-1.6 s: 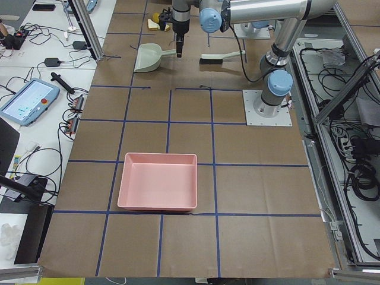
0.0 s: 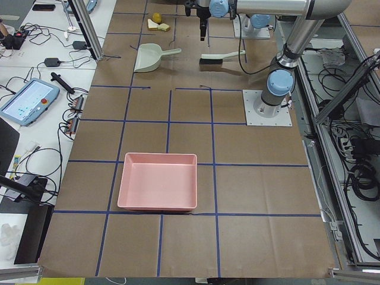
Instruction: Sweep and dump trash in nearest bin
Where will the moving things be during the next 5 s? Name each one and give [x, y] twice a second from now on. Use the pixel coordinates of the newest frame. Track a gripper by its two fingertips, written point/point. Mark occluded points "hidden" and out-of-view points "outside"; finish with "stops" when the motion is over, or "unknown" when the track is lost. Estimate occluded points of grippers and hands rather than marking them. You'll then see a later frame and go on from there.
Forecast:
robot's left gripper: [202, 41]/[202, 31] [215, 44]/[215, 34] [223, 48]/[223, 39] [228, 53]/[227, 44] [232, 56]/[231, 46] [231, 54]/[231, 45] [231, 54]/[232, 44] [233, 58]/[233, 48] [234, 60]/[233, 51] [235, 60]/[234, 52] [234, 59]/[234, 54]

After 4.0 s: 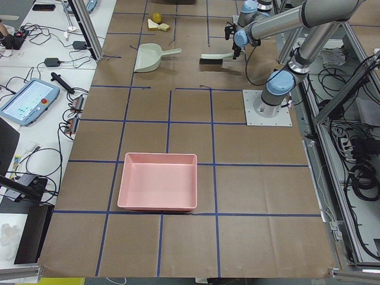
pale green brush with black bristles: [218, 58] [218, 58] [217, 57] [216, 53] [213, 50] [202, 52] [190, 57] [179, 63] [175, 65] [172, 67] [172, 66]
robot's left gripper: [234, 60]/[233, 50] [235, 60]/[234, 52] [234, 59]/[234, 54] [233, 56]/[233, 53] [230, 51]/[230, 48] [222, 50]/[221, 47] [207, 55]/[207, 52] [196, 61]/[196, 58] [190, 64]/[190, 61] stops
robot's right gripper: outside outside outside outside outside outside outside outside outside [169, 6]/outside [169, 27]/[169, 18]

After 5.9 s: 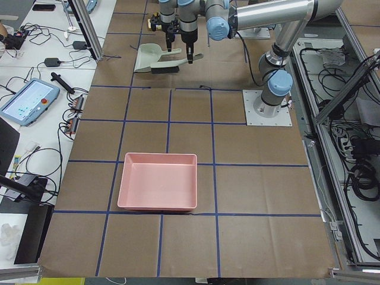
pale green dustpan: [151, 57] [151, 57] [151, 57] [151, 57] [151, 57] [151, 55] [150, 44] [149, 34] [150, 17] hidden hidden
robot's right gripper: [170, 52]/[170, 42] [170, 57]/[170, 48] [170, 59]/[171, 50] [170, 59]/[171, 49] [170, 58]/[171, 52] [169, 56]/[170, 53] [168, 49]/[168, 46] [170, 34]/[170, 31] [171, 11]/[171, 8] outside outside

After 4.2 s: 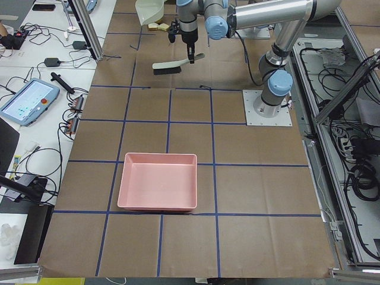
pale green brush with black bristles: [173, 66] [174, 67] [175, 67] [174, 62] [172, 51] [170, 40] [168, 32] [167, 30] [166, 28] [167, 24] [168, 20]
pale green dustpan: [150, 9] hidden hidden hidden hidden hidden [156, 1] [158, 3] [159, 5] stops
robot's left gripper: [192, 63]/[193, 60] [192, 64]/[192, 60] [193, 64]/[193, 61] [195, 60]/[194, 56] [193, 51]/[193, 48] [187, 40]/[188, 38] [182, 31]/[183, 29] [181, 28]/[181, 26] [180, 28]/[180, 26] [181, 27]/[181, 25] [183, 22]/[183, 19]

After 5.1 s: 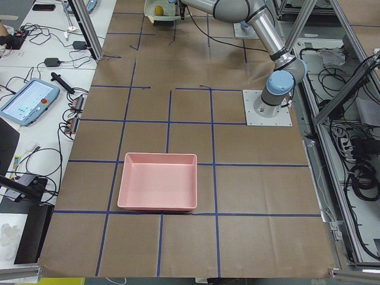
pale green brush with black bristles: [168, 20] [170, 7] [172, 5] [173, 5] [169, 11] [164, 17] [162, 19] [164, 15] [166, 11] [168, 12] [170, 14]
round yellow potato: [159, 11] [154, 5] [153, 6] [153, 7] [153, 8] [153, 8] [153, 8] hidden hidden [164, 5] [165, 6]
piece of bread: [153, 18] [153, 13] [153, 14] [153, 16] [153, 16] [153, 16] [153, 15] stops
robot's left gripper: [183, 20]/[183, 18] [186, 10]/[186, 7] [189, 5]/[189, 2] [189, 7]/[189, 4] [183, 12]/[183, 9] [178, 17]/[178, 15] [177, 21]/[177, 19] [181, 16]/[180, 13] [183, 9]/[183, 6] [183, 10]/[183, 7] [184, 14]/[184, 11]

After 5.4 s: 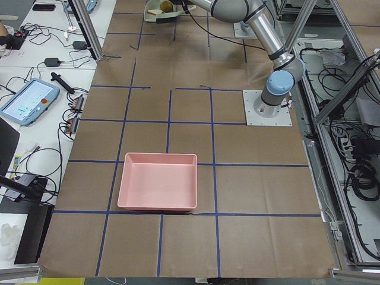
pale green brush with black bristles: [172, 15] [181, 23] [191, 30] [199, 37] [205, 43] [211, 49] [216, 52] [220, 55] stops
robot's left gripper: [188, 15]/[188, 12] [195, 20]/[194, 18] [206, 29]/[206, 27] [218, 37]/[217, 34] [221, 47]/[221, 44] [228, 50]/[228, 47] [236, 55]/[236, 52] [238, 55]/[237, 52] [237, 56]/[237, 53] stops

